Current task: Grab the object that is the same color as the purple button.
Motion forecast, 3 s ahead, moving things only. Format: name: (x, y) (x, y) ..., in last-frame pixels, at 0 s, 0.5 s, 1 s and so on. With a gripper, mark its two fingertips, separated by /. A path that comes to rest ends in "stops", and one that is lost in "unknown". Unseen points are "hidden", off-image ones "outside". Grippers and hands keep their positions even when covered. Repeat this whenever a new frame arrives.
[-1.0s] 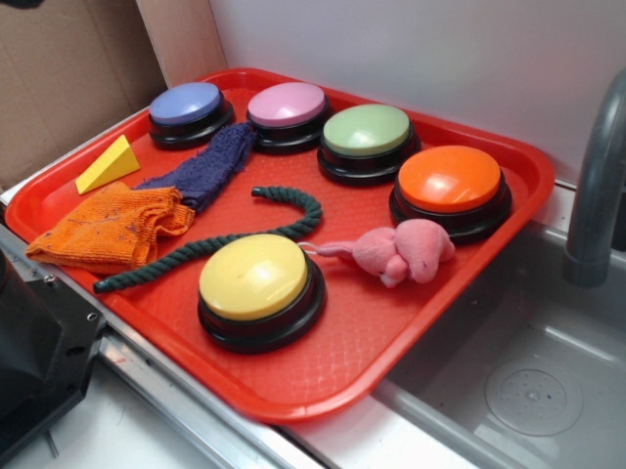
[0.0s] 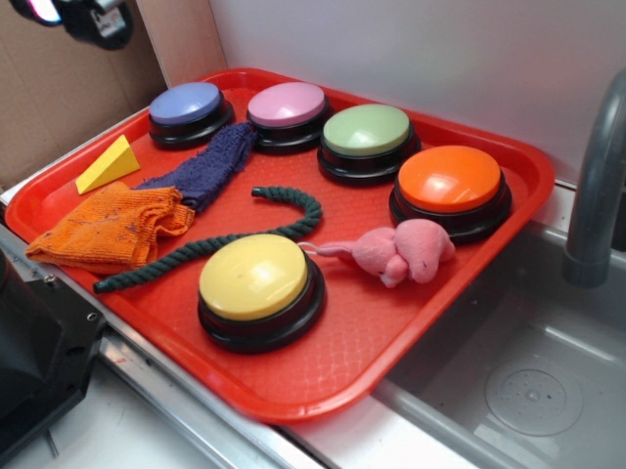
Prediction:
dark purple cloth: (202, 169) (202, 169) (202, 169) (202, 169) (202, 167) (183, 150) (166, 74)
robot's right gripper: (74, 31)/(121, 43) (141, 81)/(191, 92) (193, 137)/(243, 149) (209, 168)/(258, 183) (215, 169)/(250, 176) (202, 163)/(226, 168) (199, 72)/(222, 79)

